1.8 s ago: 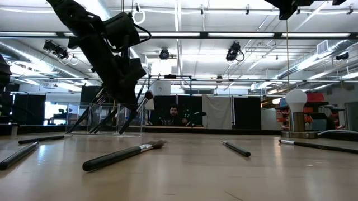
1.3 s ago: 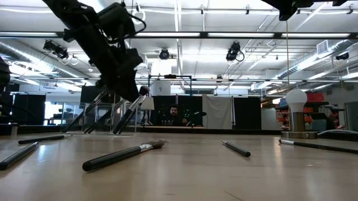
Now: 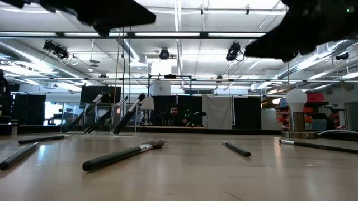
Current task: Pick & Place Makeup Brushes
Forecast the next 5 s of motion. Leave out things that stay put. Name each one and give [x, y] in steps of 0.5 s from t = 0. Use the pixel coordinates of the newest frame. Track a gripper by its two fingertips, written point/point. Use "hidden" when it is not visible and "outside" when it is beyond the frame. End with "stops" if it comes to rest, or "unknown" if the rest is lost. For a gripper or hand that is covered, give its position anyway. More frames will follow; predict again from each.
small-tipped black makeup brush: [320, 147] [320, 147] [320, 147] [320, 147] [321, 145] [319, 145] [313, 139] [297, 89] [289, 23] [292, 20] [293, 20]
robot's left gripper: [155, 20]/[155, 20] [181, 56]/[181, 56] [185, 59]/[185, 58] [185, 61]/[186, 60] [185, 61]/[186, 61] [185, 61]/[186, 61] [185, 62]/[186, 62] [193, 59]/[194, 59] outside outside outside
robot's right gripper: [246, 48]/[245, 52] [296, 121]/[293, 124] [315, 130]/[313, 130] [296, 130]/[297, 128] [297, 153]/[300, 149] [296, 152]/[296, 151] [293, 150]/[293, 149] [249, 82]/[249, 82] outside outside outside

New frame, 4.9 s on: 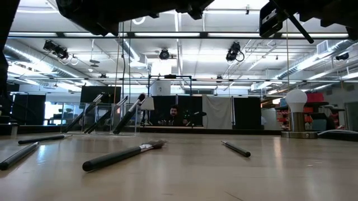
small-tipped black makeup brush: [293, 20] [293, 20] [294, 21] [282, 34] [224, 37] [149, 48] [88, 68] [82, 89] [76, 106] [78, 114] [78, 114]
robot's left gripper: outside outside outside outside [224, 8]/[225, 8] [141, 39]/[142, 39] [97, 52]/[97, 52] [93, 73]/[94, 73] [91, 83]/[92, 83] [93, 81]/[97, 82] [129, 44]/[132, 41]
robot's right gripper: outside outside outside outside/[248, 9] [262, 28]/[252, 41] [247, 42]/[241, 52] [238, 48]/[233, 57] stops

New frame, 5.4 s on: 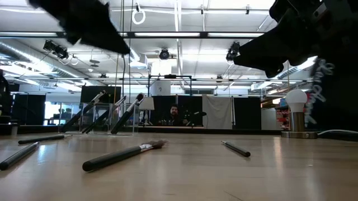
thin pointed black makeup brush: [45, 139] [45, 139] [45, 139] [45, 139] [43, 139] [54, 127] [107, 85] [186, 27] [186, 25] [183, 24] [187, 37]
robot's left gripper: [127, 52]/[130, 50] [67, 103]/[72, 104] [51, 128]/[69, 128] [62, 139]/[76, 138] [58, 143]/[62, 143] [68, 135]/[69, 135] [157, 82]/[158, 81] [208, 14]/[208, 12] [207, 13]/[208, 11] [207, 13]/[208, 11] [198, 54]/[202, 47]
robot's right gripper: [239, 52]/[234, 61] [240, 55]/[235, 64] [240, 56]/[235, 64] [240, 56]/[235, 64] [240, 56]/[235, 64] [238, 54]/[234, 62] [242, 55]/[235, 64] [224, 33]/[219, 43] [216, 4]/[209, 16] [213, 5]/[213, 6] [216, 31]/[216, 31]

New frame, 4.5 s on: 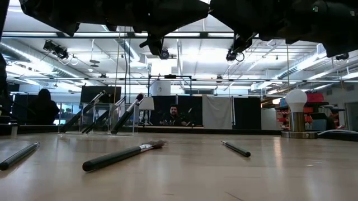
thin pointed black makeup brush: [183, 24] [187, 37] [190, 49] [188, 55] [158, 64] [143, 70] [136, 78] [131, 85] [128, 97] [126, 113] [128, 114]
robot's left gripper: [207, 13]/[208, 11] [198, 54]/[202, 47] [208, 57]/[211, 53] [218, 64]/[219, 64] [184, 77]/[184, 77] [158, 65]/[158, 65] [146, 86]/[147, 86] [148, 87]/[149, 87] [146, 94]/[147, 94] [143, 87]/[148, 87] [172, 49]/[175, 48]
robot's right gripper: [213, 5]/[213, 6] [216, 31]/[216, 31] [214, 31]/[214, 32] [215, 34]/[214, 37] [232, 32]/[229, 38] stops

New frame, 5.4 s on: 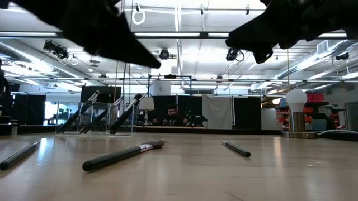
large fluffy brown-bristled makeup brush: [125, 155] [125, 155] [126, 149] [133, 147] [152, 115] [183, 72] [197, 57] [201, 59] [208, 62] [210, 68] [210, 70]
robot's left gripper: [159, 65]/[160, 65] [142, 145]/[150, 147] [133, 162]/[136, 169] [140, 170]/[140, 171] [159, 118]/[159, 119] [211, 51]/[213, 50] [210, 49]/[211, 49] [210, 49]/[212, 48] [209, 62]/[214, 60] [216, 68]/[220, 64] [218, 67]/[221, 64]
robot's right gripper: [230, 38]/[228, 43] [226, 47]/[223, 52] [224, 46]/[222, 51] [225, 47]/[222, 52] [231, 69]/[229, 72] [214, 84]/[214, 88] [211, 47]/[213, 53] [215, 43]/[216, 49] [216, 42]/[216, 42] [222, 54]/[222, 54] [221, 52]/[221, 52]

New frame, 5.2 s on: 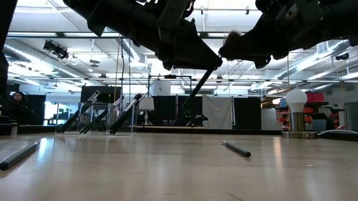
large fluffy brown-bristled makeup brush: [209, 70] [197, 69] [185, 67] [138, 37] [118, 73] [109, 96] [104, 112] stops
robot's left gripper: [217, 67]/[221, 64] [219, 66]/[219, 66] [199, 71]/[200, 70] [143, 32]/[143, 31] [118, 69]/[118, 68] [108, 94]/[109, 93] [112, 91]/[116, 88] [128, 51]/[132, 46] stops
robot's right gripper: [221, 51]/[221, 52] [221, 51]/[221, 53] [233, 46]/[231, 51] [234, 43]/[232, 49] [233, 42]/[231, 48] [233, 43]/[231, 48] [233, 42]/[231, 47] [233, 42]/[231, 47] [233, 42]/[231, 47] [233, 42]/[231, 47] [232, 36]/[230, 42]

